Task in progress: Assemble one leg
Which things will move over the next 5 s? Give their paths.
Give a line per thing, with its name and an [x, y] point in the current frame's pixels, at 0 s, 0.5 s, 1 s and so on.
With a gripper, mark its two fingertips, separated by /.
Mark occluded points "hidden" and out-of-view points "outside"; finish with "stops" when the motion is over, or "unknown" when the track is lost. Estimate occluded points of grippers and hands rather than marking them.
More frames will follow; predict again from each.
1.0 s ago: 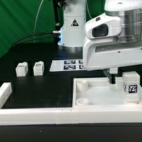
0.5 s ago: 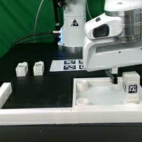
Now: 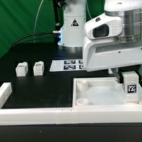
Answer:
gripper: [123, 82]/[136, 80] [125, 81]/[138, 82] [128, 80]/[138, 84] [133, 80]/[137, 86] [132, 78]/[140, 88] [125, 80]/outside [121, 82]/outside [117, 85]/outside [125, 84]/[138, 83] [124, 84]/[137, 84] [124, 82]/[135, 86]

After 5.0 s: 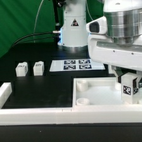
gripper: [124, 82]/[135, 86] [127, 81]/[131, 87] [129, 80]/[131, 89] [124, 79]/[136, 91] [117, 80]/outside [117, 83]/outside [117, 83]/outside [124, 83]/[137, 83] [125, 82]/[138, 83] [128, 81]/[138, 85] [132, 81]/[136, 86]

